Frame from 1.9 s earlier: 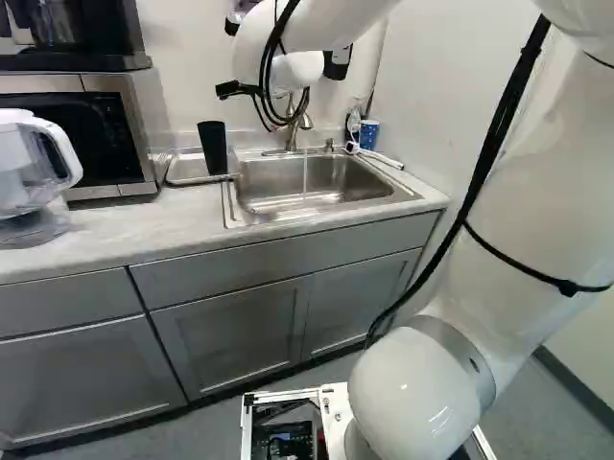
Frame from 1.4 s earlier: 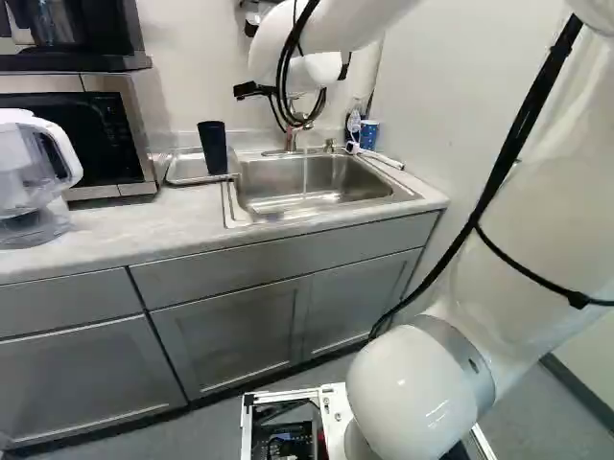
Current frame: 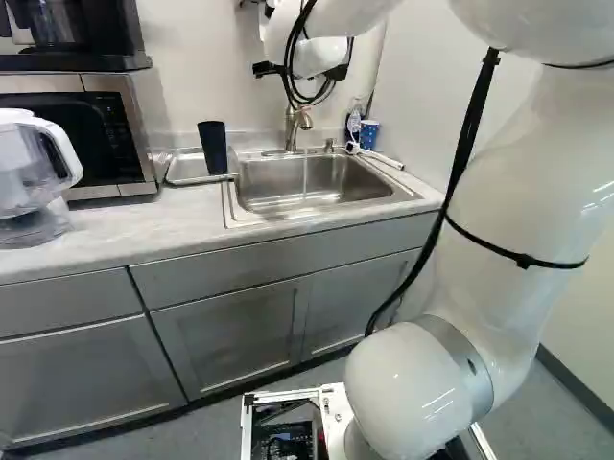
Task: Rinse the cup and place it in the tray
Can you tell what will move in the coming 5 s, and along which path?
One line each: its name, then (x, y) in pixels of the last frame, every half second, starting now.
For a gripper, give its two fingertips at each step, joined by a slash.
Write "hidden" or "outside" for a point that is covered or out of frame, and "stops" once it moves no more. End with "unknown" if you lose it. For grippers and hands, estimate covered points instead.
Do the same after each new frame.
black gripper with orange tips: (261, 75)/(303, 77) (266, 75)/(307, 77) (262, 76)/(302, 78) (259, 80)/(299, 82) (258, 83)/(298, 85) (257, 84)/(296, 88) (256, 85)/(296, 89) (256, 89)/(296, 93) (255, 94)/(297, 96) stops

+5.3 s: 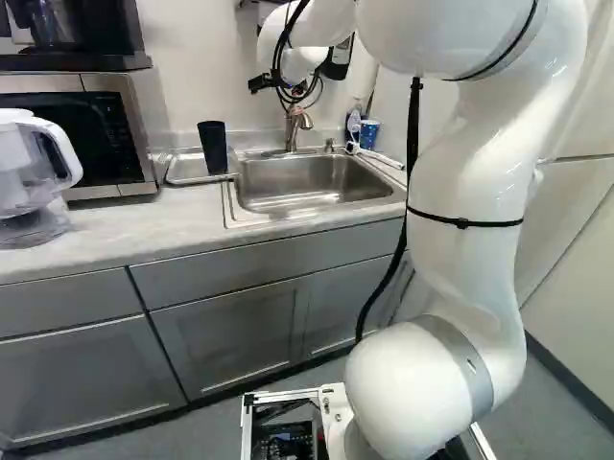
black gripper with orange tips: (254, 94)/(297, 96) (251, 96)/(295, 98) (247, 102)/(293, 104) (246, 115)/(293, 118) (248, 129)/(296, 128) (264, 145)/(309, 141) (268, 147)/(312, 143) (271, 149)/(316, 145) stops

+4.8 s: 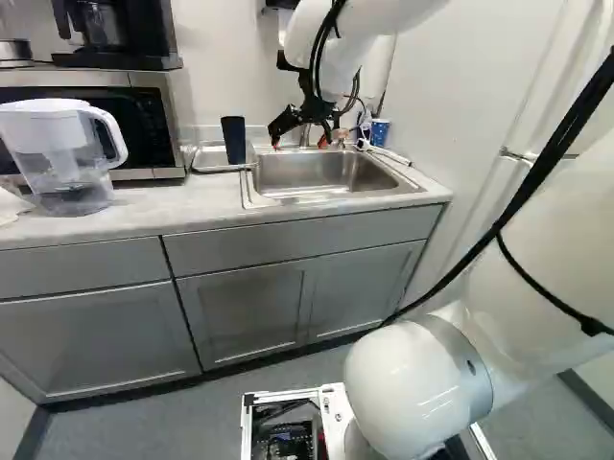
metal faucet handle: hidden (302, 102) (298, 99) (294, 98) stops
black gripper with orange tips: (275, 150)/(319, 148) (275, 150)/(319, 148) (275, 150)/(319, 148) (275, 150)/(319, 148) (275, 150)/(319, 148) (275, 150)/(319, 148) (276, 151)/(320, 149) (279, 157)/(324, 154) (285, 165)/(330, 162) (293, 175)/(339, 173) (303, 188)/(350, 187)

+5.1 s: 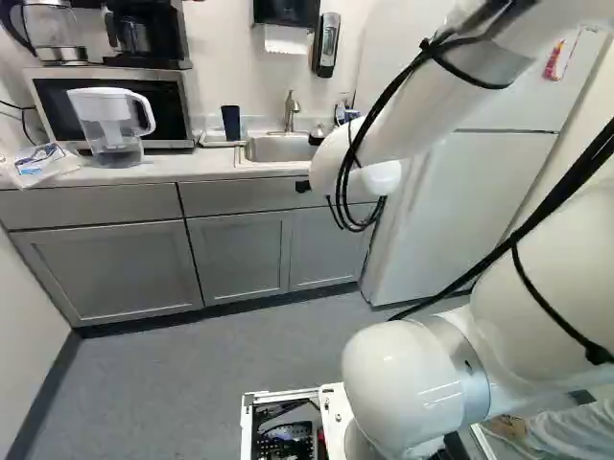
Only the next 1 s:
black gripper with orange tips: (305, 191)/(352, 190) (310, 200)/(358, 199) (316, 209)/(363, 209)

